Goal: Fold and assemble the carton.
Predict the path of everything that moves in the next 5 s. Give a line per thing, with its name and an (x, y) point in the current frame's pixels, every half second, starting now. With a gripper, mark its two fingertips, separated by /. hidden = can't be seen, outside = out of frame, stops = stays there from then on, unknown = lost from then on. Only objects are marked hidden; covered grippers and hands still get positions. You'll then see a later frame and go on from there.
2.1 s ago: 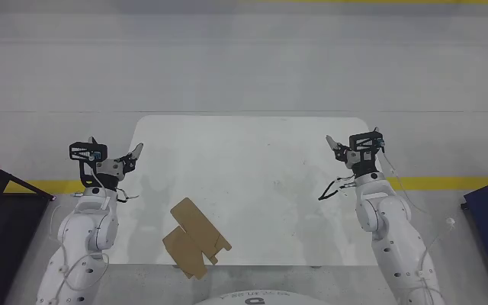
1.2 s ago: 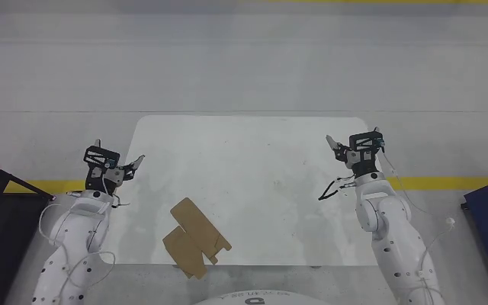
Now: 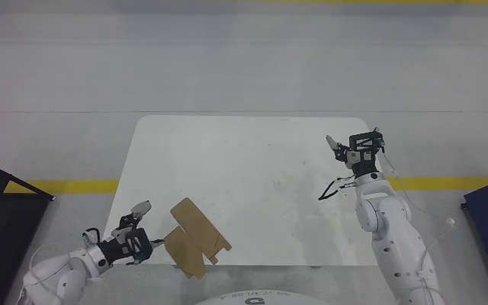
brown cardboard carton: (195, 237) (195, 237) (195, 237) (196, 236) (193, 229) (173, 206) (179, 178) (188, 161) (207, 152) (219, 156) (221, 160)
left gripper: (149, 204)/(164, 241) (169, 232)/(174, 257) (187, 257)/(183, 269) (192, 265)/(189, 269) (191, 259)/(190, 262) (173, 230)/(173, 233) (169, 194)/(170, 197) (172, 171)/(173, 174) (183, 149)/(182, 152) (194, 150)/(194, 153) (198, 154)/(197, 157)
right gripper: (327, 136)/(377, 127) (327, 136)/(377, 127) (327, 136)/(377, 127) (327, 136)/(377, 127) (327, 136)/(377, 127) (327, 136)/(377, 127) (309, 136)/(353, 117) (299, 134)/(339, 113) (267, 154)/(285, 116) (251, 164)/(257, 134) (247, 165)/(248, 144)

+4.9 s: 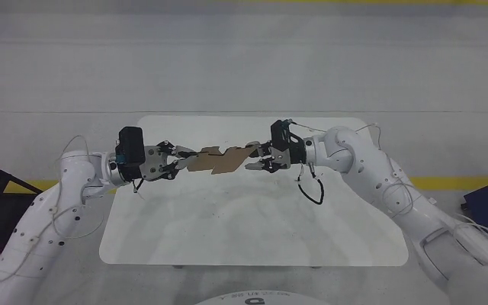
brown cardboard carton: (220, 159) (223, 163) (222, 154) (230, 149) (239, 139) (243, 125) (248, 110) (248, 104) (245, 99) (243, 95) (268, 80)
left gripper: (197, 152)/(196, 156) (201, 158)/(201, 161) (197, 145)/(197, 148) (203, 138)/(203, 141) (201, 134)/(203, 144) (189, 130)/(193, 151) (178, 127)/(184, 159) (175, 125)/(182, 162) (173, 124)/(181, 164) stops
right gripper: (246, 166)/(247, 146) (252, 161)/(254, 138) (252, 161)/(257, 125) (245, 164)/(249, 122) (245, 154)/(248, 121) (253, 135)/(255, 116) (260, 117)/(262, 111) (260, 107)/(262, 105) (258, 99)/(260, 97) (255, 91)/(258, 90) (276, 76)/(278, 78)

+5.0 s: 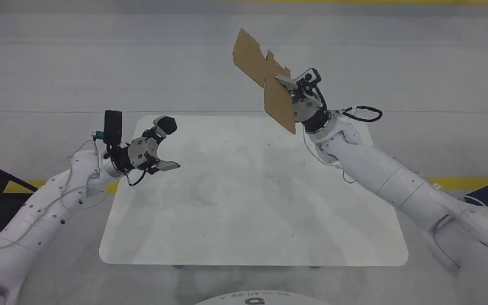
brown cardboard carton: (268, 80) (284, 70) (276, 75) (267, 84) (260, 96) (252, 108) (246, 122) (240, 135) (235, 141) (231, 143) (225, 141)
left gripper: (172, 123)/(180, 165) (172, 123)/(180, 165) (172, 123)/(180, 165) (172, 123)/(180, 165) (172, 123)/(180, 165) (172, 123)/(180, 165) (176, 122)/(183, 166) (193, 120)/(199, 164) (207, 129)/(211, 150) (210, 133)/(214, 150) (211, 134)/(214, 148)
right gripper: (276, 76)/(278, 78) (278, 88)/(274, 90) (273, 92)/(271, 94) (267, 99)/(265, 102) (261, 108)/(258, 111) (254, 116)/(251, 120) (251, 127)/(249, 131) (246, 138)/(246, 143) (243, 143)/(242, 147) stops

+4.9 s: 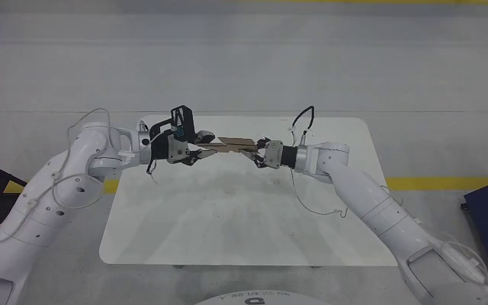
brown cardboard carton: (227, 145) (217, 128) (209, 113) (207, 111) (205, 111) (204, 112) (206, 114) (210, 116) (210, 117) (211, 117) (215, 121)
left gripper: (213, 136)/(217, 151) (201, 126)/(202, 135) (190, 118)/(190, 122) (189, 116)/(188, 121) (188, 117)/(188, 121) (184, 117)/(184, 121) (184, 119)/(185, 122) (186, 120)/(188, 123) (187, 120)/(188, 123) (188, 120)/(189, 124) (192, 125)/(194, 128)
right gripper: (239, 145)/(239, 150) (255, 127)/(247, 146) (270, 110)/(255, 141) (281, 93)/(258, 128) (291, 85)/(265, 119) (281, 103)/(282, 114) (270, 113)/(289, 113) (254, 135)/(274, 131) (240, 146)/(261, 138) (239, 141)/(259, 136) (243, 143)/(258, 135)

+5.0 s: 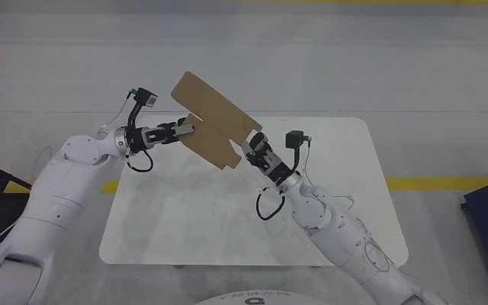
brown cardboard carton: (215, 121) (214, 120) (217, 124) (219, 128) (221, 131) (222, 133) (222, 134) (223, 135) (224, 137) stops
left gripper: (192, 125)/(194, 128) (190, 123)/(191, 126) (193, 127)/(194, 130) (195, 132)/(197, 135) (198, 136)/(200, 139) (200, 139)/(202, 142) (202, 142)/(204, 145) (204, 144)/(205, 148) (205, 146)/(206, 149) stops
right gripper: (243, 143)/(258, 135) (242, 143)/(263, 136) (240, 144)/(264, 137) (238, 145)/(264, 138) (237, 145)/(266, 138) (242, 144)/(271, 137) (247, 142)/(276, 136) (252, 141)/(280, 135) (255, 142)/(281, 135) (260, 143)/(282, 135) (265, 143)/(279, 135)

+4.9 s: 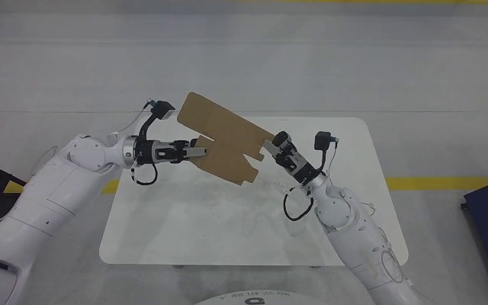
brown cardboard carton: (224, 139) (228, 142) (228, 144) (228, 148) (228, 151) (227, 154) (226, 157) (221, 150) (221, 152) (220, 155) (224, 150)
right gripper: (265, 141)/(281, 134) (268, 151)/(273, 140) (268, 149)/(272, 144) (265, 152)/(271, 142) (262, 157)/(268, 146) (260, 165)/(265, 154) (257, 172)/(262, 162) (252, 170)/(264, 154) (244, 181)/(257, 154) (235, 191)/(251, 162) (240, 164)/(257, 144)

